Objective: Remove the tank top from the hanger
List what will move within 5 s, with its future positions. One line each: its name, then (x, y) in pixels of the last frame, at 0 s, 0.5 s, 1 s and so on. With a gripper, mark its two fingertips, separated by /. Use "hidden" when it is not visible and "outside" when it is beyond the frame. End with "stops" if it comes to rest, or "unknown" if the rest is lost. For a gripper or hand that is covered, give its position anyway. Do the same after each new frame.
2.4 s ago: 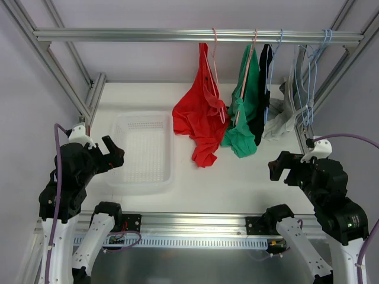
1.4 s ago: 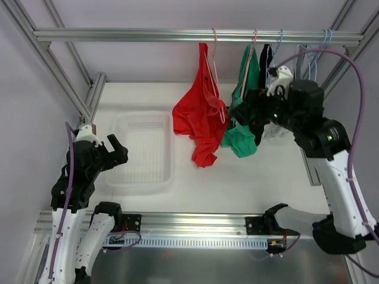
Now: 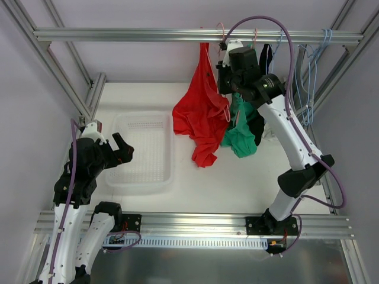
red tank top: (201, 114) (202, 114) (208, 123) (219, 143) (223, 149) (224, 151) (226, 154) (225, 172) (223, 182) (221, 189) (221, 189)
pink wire hanger: (219, 73) (224, 84) (242, 119) (265, 143) (270, 149) (269, 150) (267, 156) (288, 140) (269, 130) (238, 117) (222, 79)
robot's left gripper: (112, 153)/(133, 147) (120, 151)/(139, 149) (147, 128)/(165, 135) (209, 95)/(230, 113) (222, 102)/(239, 118) (233, 106)/(235, 107) (219, 98)/(219, 98) (224, 153)/(224, 154) (212, 201)/(212, 202) (192, 159)/(210, 175) (180, 164)/(197, 181)
robot's right gripper: (218, 84)/(218, 84) (221, 91)/(221, 91) (237, 135)/(237, 135) (263, 164)/(263, 164) (266, 168)/(266, 168) (265, 168)/(265, 168) (267, 179)/(267, 179) (285, 187)/(285, 187) (253, 124)/(253, 124) (236, 133)/(236, 133) (215, 83)/(215, 83)

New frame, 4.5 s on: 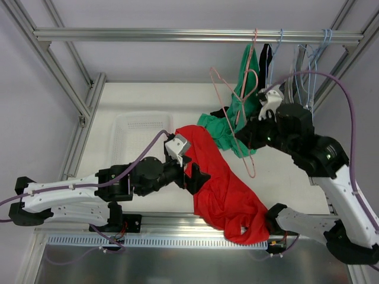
red tank top: (221, 189) (221, 189) (221, 189) (221, 189) (221, 189) (221, 189) (220, 194) (205, 163) (152, 113) (144, 141) (144, 157)
pink wire hanger: (237, 117) (222, 79) (219, 72) (217, 76) stops
robot's left gripper: (192, 159)/(210, 175) (180, 164)/(197, 181) (182, 168)/(199, 186) (185, 170)/(202, 187) (192, 162)/(212, 175) (206, 178)/(223, 189) (212, 187)/(213, 188) (195, 139)/(196, 139) (142, 86)/(143, 86) (139, 125)/(140, 125) (153, 144)/(154, 144)
robot's right gripper: (236, 133)/(236, 133) (215, 83)/(215, 83) (216, 85)/(216, 85) (209, 89)/(222, 89) (229, 96)/(253, 93) (269, 159)/(291, 148) (264, 172)/(284, 158) (264, 170)/(284, 157) (265, 168)/(286, 154) (260, 167)/(280, 153) (251, 166)/(270, 153)

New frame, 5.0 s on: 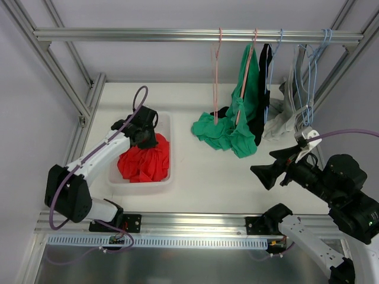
green tank top: (234, 115) (234, 115) (234, 115) (234, 115) (233, 115) (232, 116) (237, 131) (247, 163) (249, 176) (247, 176) (244, 180)
pink wire hanger: (246, 78) (246, 78) (246, 78) (248, 77) (252, 74) (251, 80) (258, 111) (281, 153) (289, 171) (283, 176) (287, 187)
robot's left gripper: (153, 146)/(154, 146) (145, 146)/(165, 142) (136, 151)/(155, 155) (137, 158)/(157, 162) (138, 158)/(157, 163) (142, 156)/(160, 161) (165, 133)/(179, 146) (228, 104)/(242, 126) (256, 120)/(261, 132) (254, 122)/(255, 122) (215, 109)/(215, 110)
robot's right gripper: (251, 165)/(270, 152) (242, 108)/(267, 103) (239, 79)/(250, 78) (249, 76)/(249, 76) (253, 75)/(254, 75) (253, 77)/(253, 77) (263, 112)/(263, 112) (295, 171)/(295, 170) (301, 187)/(301, 187) (297, 186)/(297, 186) (301, 215)/(301, 215)

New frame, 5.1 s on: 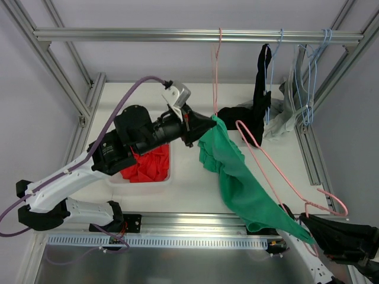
green tank top: (243, 181) (234, 191) (230, 196) (230, 196) (230, 196) (230, 196) (230, 196) (230, 196) (228, 194) (207, 177) (166, 133)
pink wire hanger: (289, 191) (287, 117) (284, 112) (258, 99) (237, 76) (232, 74) (229, 77) stops
robot's left gripper: (216, 121)/(217, 121) (220, 201)/(220, 201) (215, 180)/(215, 181) (204, 166)/(220, 183) (200, 172)/(214, 190) (201, 174)/(215, 192) (206, 175)/(221, 192) (218, 176)/(234, 192) (231, 183)/(231, 183) (201, 148)/(202, 148) (159, 96)/(160, 96)
robot's right gripper: (304, 213)/(304, 213) (299, 124)/(299, 124) (288, 132)/(289, 132) (260, 101)/(260, 101) (236, 71)/(236, 71) (232, 75)/(232, 75) (230, 80)/(250, 81) (283, 125)/(310, 122) (286, 151)/(312, 144) (281, 153)/(306, 147) (285, 151)/(311, 144)

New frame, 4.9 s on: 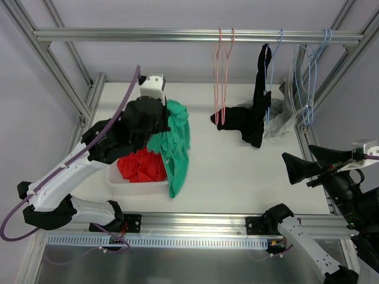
green tank top: (172, 141) (150, 109) (133, 113) (131, 116) (142, 137) (146, 146) (145, 144) (150, 136) stops
white plastic basket: (141, 151) (141, 151) (141, 151) (141, 151) (141, 151) (141, 151) (141, 150) (147, 143) stops
robot's left gripper: (167, 111)/(168, 112) (134, 77)/(135, 77) (113, 84)/(114, 83) (114, 85)/(115, 85) (149, 135)/(150, 135) (136, 149)/(136, 149) (138, 149)/(138, 149) (136, 141)/(146, 141) (120, 129)/(143, 123) (119, 144)/(141, 143) (122, 148)/(144, 148)
robot's right gripper: (285, 152)/(310, 145) (285, 151)/(310, 144) (278, 150)/(302, 142) (277, 149)/(301, 141) (265, 151)/(287, 143) (258, 152)/(279, 144) (257, 152)/(278, 143) (254, 150)/(275, 142) (262, 106)/(288, 103) (265, 80)/(273, 79) (270, 73)/(270, 73)

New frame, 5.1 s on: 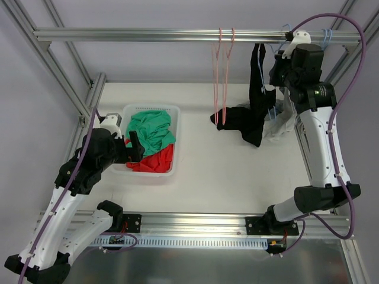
black tank top: (250, 108) (250, 107) (252, 119) (252, 171) (252, 180) (250, 180) (247, 181) (242, 189) (223, 194) stops
blue wire hanger: (271, 72) (273, 76) (275, 109) (285, 168) (286, 177) (283, 176) (281, 170) (292, 155) (312, 118) (268, 106) (258, 73)
robot's left gripper: (122, 149)/(144, 148) (123, 149)/(145, 149) (141, 125)/(158, 134) (228, 112)/(240, 138) (252, 129)/(254, 133) (243, 131)/(243, 132) (222, 113)/(223, 113) (215, 155)/(215, 156) (215, 183)/(216, 184) (188, 155)/(205, 171) (183, 165)/(199, 180)
robot's right gripper: (271, 72)/(271, 72) (272, 77)/(272, 77) (277, 109)/(277, 109) (291, 176)/(291, 176) (289, 189)/(289, 189) (285, 186)/(285, 186) (282, 190)/(282, 190) (296, 184)/(296, 184) (309, 129)/(309, 129) (269, 108)/(269, 108) (259, 71)/(259, 71)

